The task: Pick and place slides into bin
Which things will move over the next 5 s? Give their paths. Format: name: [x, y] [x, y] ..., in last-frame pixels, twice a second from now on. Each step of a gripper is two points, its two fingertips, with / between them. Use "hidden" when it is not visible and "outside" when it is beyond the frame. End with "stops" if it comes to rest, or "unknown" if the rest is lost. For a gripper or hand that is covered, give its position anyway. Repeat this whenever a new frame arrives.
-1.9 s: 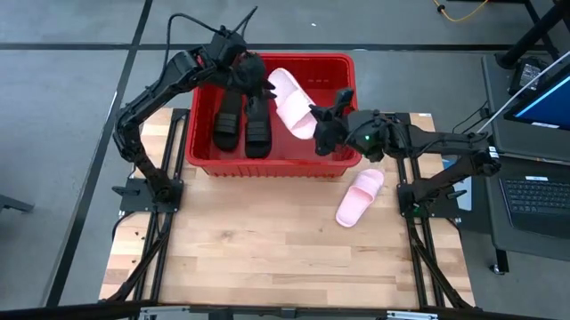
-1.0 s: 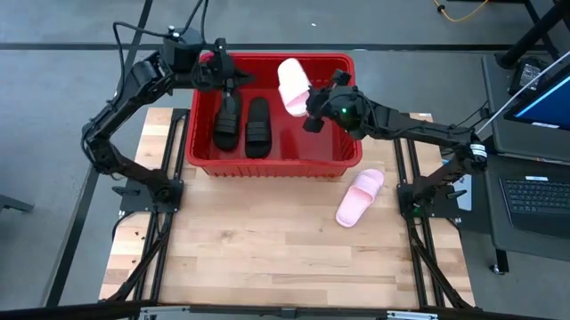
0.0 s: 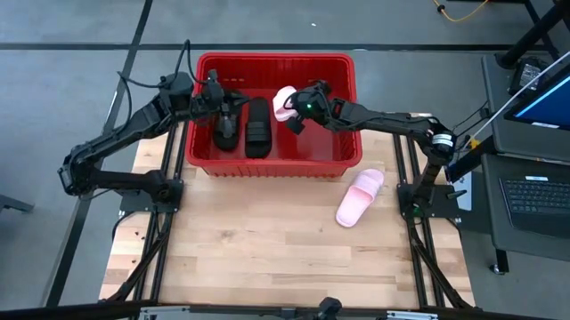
pink slide: [289, 104] [287, 106] [286, 105] [285, 107] [286, 109] [286, 110] [287, 112] [288, 115] stops
robot's right gripper: [297, 100]/[297, 100] [293, 101]/[294, 101] [295, 98]/[296, 98] [294, 104]/[294, 104] [297, 113]/[298, 112] [297, 116]/[298, 114] [295, 120]/[297, 117] [295, 123]/[300, 118] [298, 120]/[302, 114] [309, 106]/[310, 106] [340, 100]/[340, 100]

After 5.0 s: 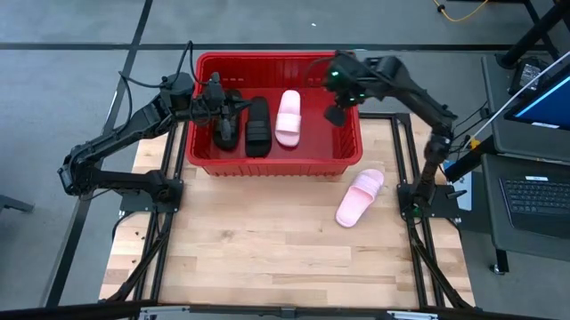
robot's left gripper: [252, 102]/[252, 102] [252, 102]/[252, 102] [252, 103]/[252, 103] [258, 115]/[258, 115] [262, 127]/[262, 127] [264, 130]/[264, 130] stops
robot's right gripper: [338, 101]/[339, 100] [359, 116]/[359, 116] [373, 147]/[373, 147] [381, 168]/[381, 168] [380, 172]/[380, 172] [374, 178]/[374, 177] [375, 178]/[375, 177] [373, 175]/[373, 175] [371, 176]/[376, 174] [369, 181]/[375, 180] [368, 180]/[374, 179]

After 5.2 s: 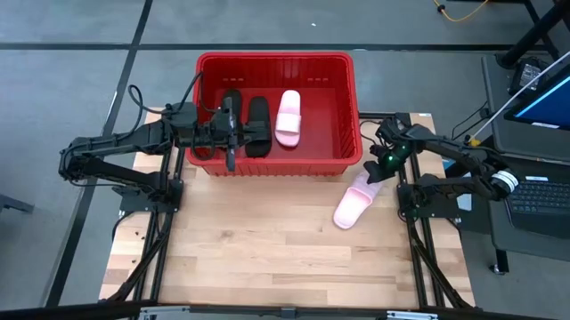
pink slide: [358, 199] [354, 204] [350, 206] [347, 207] [345, 208] [348, 207] [360, 196] [383, 174] [396, 132] [396, 95] [364, 78]
robot's left gripper: [264, 133]/[264, 133] [264, 133]/[264, 133] [264, 133]/[264, 133] [264, 133]/[264, 133] [264, 133]/[264, 133] [264, 133]/[264, 133] [264, 133]/[264, 133] [264, 133]/[264, 133] [264, 133]/[264, 133] [267, 130]/[267, 131] [294, 123]/[295, 130]
robot's right gripper: [367, 183]/[373, 183] [368, 192]/[373, 191] [363, 195]/[368, 195] [358, 197]/[363, 196] [358, 202]/[361, 203] [359, 201]/[360, 201] [372, 191]/[372, 191] [391, 168]/[391, 168] [409, 133]/[410, 133] [404, 102]/[404, 102] [377, 85]/[377, 84]

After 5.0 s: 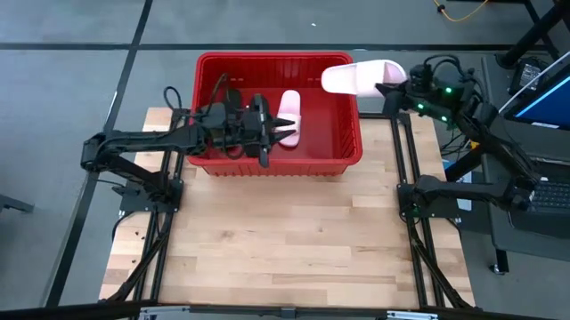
pink slide: [364, 78] [322, 74] [311, 79] [301, 85] [294, 88] [291, 88] [281, 93] [277, 107] [279, 112] [279, 124] [277, 132]
robot's left gripper: [294, 123]/[295, 130] [296, 102]/[301, 112] [295, 98]/[300, 108] [299, 100]/[303, 110] [304, 102]/[306, 108] [303, 103]/[304, 106] [296, 106]/[296, 106] [282, 119]/[282, 119] [282, 126]/[282, 126] [282, 136]/[282, 136] [282, 142]/[282, 142]
robot's right gripper: [377, 85]/[377, 84] [339, 82]/[340, 82] [319, 88]/[320, 88] [315, 92]/[315, 92] [312, 95]/[312, 94] [312, 94]/[312, 94] [313, 99]/[313, 96] [315, 108]/[316, 104] [316, 112]/[317, 107] [307, 126]/[307, 116] [297, 123]/[296, 116]

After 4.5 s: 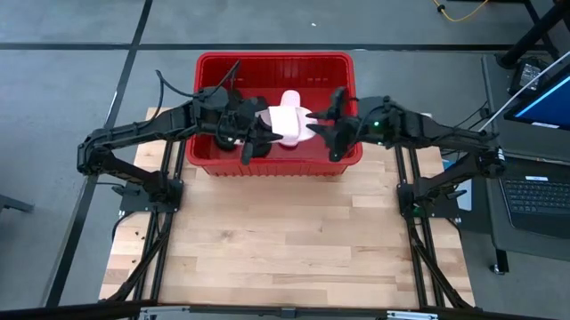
pink slide: [279, 124] [277, 132] [274, 139] [273, 144] [272, 148] [282, 135] [293, 122] [313, 97] [313, 91] [318, 89] [320, 90]
robot's left gripper: [282, 136]/[282, 136] [282, 142]/[282, 142] [280, 147]/[280, 147] [278, 154]/[278, 155] [275, 160]/[275, 160] [278, 144]/[277, 146] [273, 118]/[273, 123] [260, 95]/[261, 100] [257, 95]/[258, 100] stops
robot's right gripper: [307, 126]/[307, 116] [297, 123]/[296, 116] [297, 138]/[295, 132] [295, 145]/[293, 140] [292, 144]/[292, 143] [297, 130]/[297, 130] [312, 114]/[312, 114] [324, 92]/[324, 92] [319, 84]/[319, 84] [322, 86]/[322, 86] [328, 85]/[328, 85]

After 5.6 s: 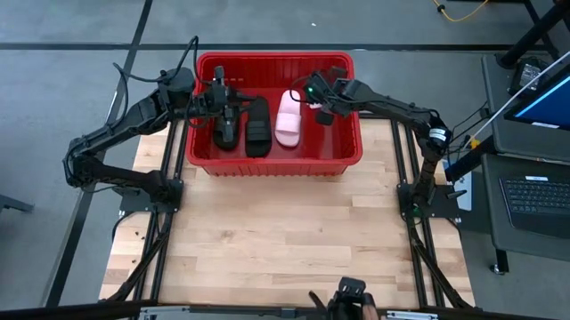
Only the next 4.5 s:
pink slide: [320, 94] [320, 95] [320, 97] [321, 98] [321, 109] [321, 119] stops
robot's right gripper: [328, 92]/[328, 92] [326, 93]/[326, 92] [327, 89]/[327, 89] [327, 97]/[327, 97] [324, 111]/[324, 111] [328, 129]/[328, 129] [324, 134]/[324, 134] [322, 134]/[323, 130] [324, 135]/[325, 127] [320, 122]/[322, 113]

